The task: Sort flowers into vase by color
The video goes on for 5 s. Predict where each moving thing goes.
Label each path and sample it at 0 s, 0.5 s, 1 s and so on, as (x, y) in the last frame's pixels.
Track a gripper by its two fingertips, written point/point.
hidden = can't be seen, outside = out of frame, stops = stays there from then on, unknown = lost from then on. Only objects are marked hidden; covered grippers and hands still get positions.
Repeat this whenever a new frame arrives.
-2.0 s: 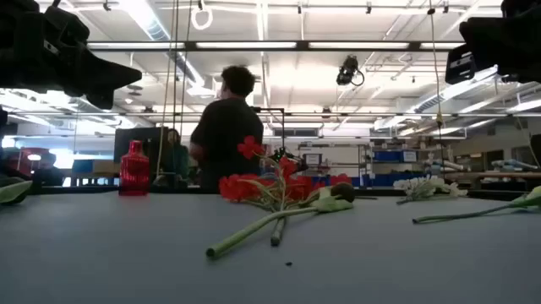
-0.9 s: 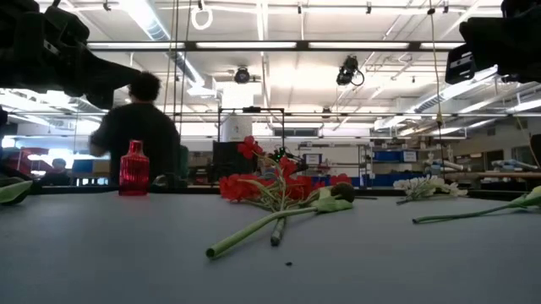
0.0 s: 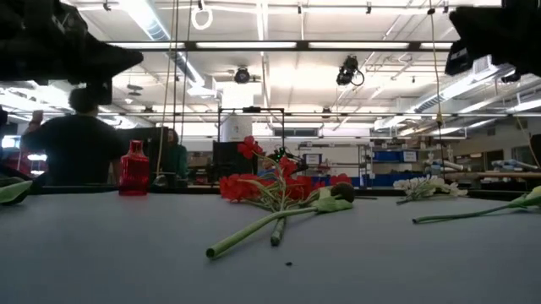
robot's left gripper: (141, 56)/(141, 56) (140, 38)/(140, 37) (150, 46)/(150, 45) (178, 40)/(178, 31) (194, 32)/(194, 22) (193, 35)/(189, 11) (190, 59)/(187, 31) (185, 75)/(183, 49) (185, 80)/(187, 57) (186, 86)/(191, 64) (185, 100)/(193, 80)
robot's right gripper: (453, 12)/(447, 16) outside (447, 11)/(444, 17) (397, 64)/(397, 70) (324, 17)/(325, 23) (266, 34)/(268, 39) (304, 97)/(316, 104) (403, 135)/(439, 132) (404, 168)/(435, 164) (401, 172)/(424, 168) (408, 200)/(427, 199)

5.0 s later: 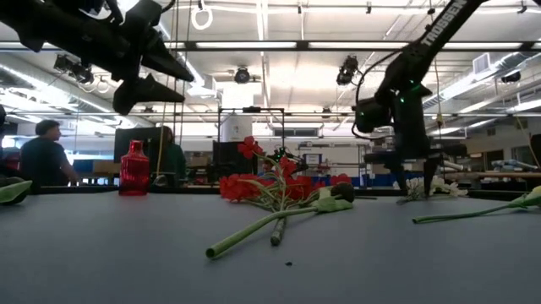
white flower bunch: (431, 188) (427, 188) (403, 165) (300, 77) (253, 47) (219, 31) (185, 15) (181, 17) (178, 19) stops
robot's left gripper: (185, 100)/(193, 80) (185, 105)/(195, 87) (187, 102)/(195, 81) (178, 84)/(187, 69) (173, 66)/(181, 50) (152, 51)/(158, 36) (151, 53)/(158, 40) (153, 52)/(159, 39) (169, 64)/(175, 51) (174, 52)/(179, 40) (178, 40)/(179, 38)
robot's right gripper: (408, 200)/(427, 199) (411, 205)/(420, 205) (380, 168)/(381, 169) (289, 88)/(289, 89) (226, 34)/(226, 34) (194, 16)/(194, 17) (186, 11)/(187, 12) (181, 20)/(181, 21) (178, 14)/(179, 15) (174, 13)/(174, 14) (174, 15)/(174, 15)

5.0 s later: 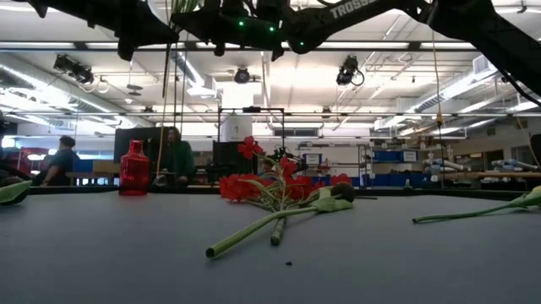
white flower bunch: (174, 19) (166, 21) (139, 28) (137, 40) (132, 44) (133, 57) (134, 71) (135, 87) (135, 99) (132, 107) (127, 112)
robot's left gripper: (178, 40)/(179, 38) (171, 36)/(171, 35) (137, 55)/(137, 55) (136, 59)/(137, 59) (133, 69)/(133, 69) (139, 82)/(139, 82) (133, 95)/(133, 95) (137, 111)/(139, 111) (135, 115)/(142, 114) (132, 120)/(143, 118) (126, 128)/(144, 126)
robot's right gripper: (174, 15)/(174, 15) (179, 27)/(182, 33) (189, 29)/(191, 40) (191, 34)/(194, 45) (202, 30)/(206, 41) (202, 30)/(206, 41) (205, 33)/(208, 44) (207, 36)/(211, 47) (207, 36)/(211, 47) (210, 39)/(214, 50) (217, 64)/(223, 74)

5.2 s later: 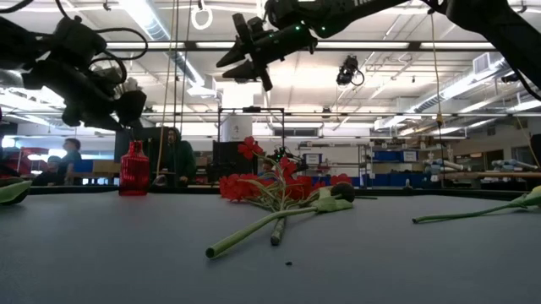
robot's left gripper: (124, 130)/(143, 128) (121, 138)/(139, 135) (122, 142)/(143, 137) (108, 129)/(133, 122) (103, 140)/(130, 126) (116, 136)/(143, 118) (148, 124)/(171, 99) (162, 114)/(171, 99) (115, 86)/(108, 70) (118, 66)/(108, 48) (120, 67)/(110, 50)
robot's right gripper: (217, 63)/(223, 73) (220, 71)/(226, 80) (242, 93)/(250, 101) (263, 113)/(272, 120) (287, 132)/(295, 137) (278, 132)/(287, 140) (297, 119)/(305, 129) (311, 113)/(323, 125) (339, 118)/(356, 128) (449, 138)/(474, 138) (528, 185)/outside

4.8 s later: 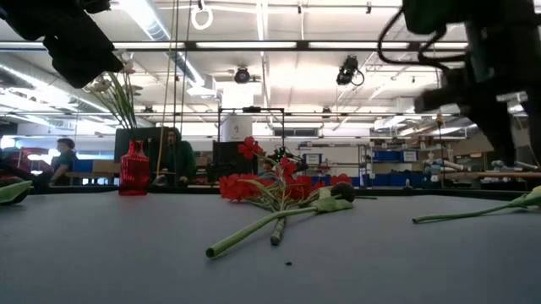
yellow tulip: (490, 207) (490, 207) (494, 208) (498, 205) (454, 174) (358, 117) (274, 56) (249, 41) (238, 38) (229, 35) (232, 35)
robot's left gripper: (119, 67)/(110, 49) (119, 70)/(109, 53) (119, 70)/(110, 53) (136, 73)/(130, 58) (140, 65)/(133, 50) (155, 42)/(147, 25) (159, 22)/(152, 4) (198, 9)/outside (214, 8)/outside (221, 21)/(223, 5) (231, 22)/(233, 7)
robot's right gripper: (514, 167)/outside (505, 193)/(538, 191) (505, 217)/(534, 217) (511, 216)/(514, 216) (420, 167)/(421, 167) (341, 111)/(343, 111) (262, 41)/(262, 42) (243, 7)/(244, 8) (230, 13)/(231, 14) (229, 8)/(229, 9) (232, 7)/(232, 8)

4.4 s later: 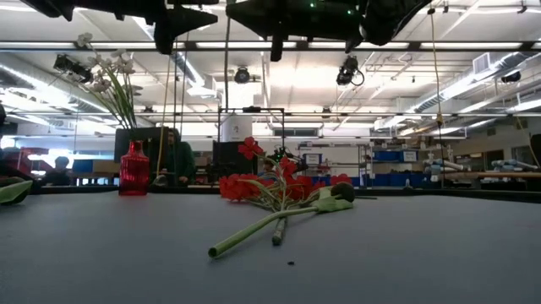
yellow tulip: (228, 35) (231, 35) (235, 35) (233, 43) (203, 58) (181, 65) (168, 56) (156, 59) (147, 75) (144, 87) (141, 98)
robot's left gripper: (218, 19)/(219, 2) (229, 26)/(231, 11) (237, 20)/(238, 12) (236, 27)/(236, 27) (206, 46)/(206, 46) (181, 55)/(181, 55) (174, 59)/(174, 59) (159, 56)/(159, 56) (150, 68)/(150, 68) (150, 76)/(150, 76) (144, 89)/(146, 89)
robot's right gripper: (228, 9)/(228, 10) (232, 7)/(232, 9) (233, 8)/(233, 9) (236, 9)/(236, 16) outside/(257, 4) (259, 11)/(259, 20) (274, 33)/(276, 41) (277, 36)/(279, 44) (276, 36)/(278, 44) (276, 38)/(278, 45) (275, 41)/(277, 48)

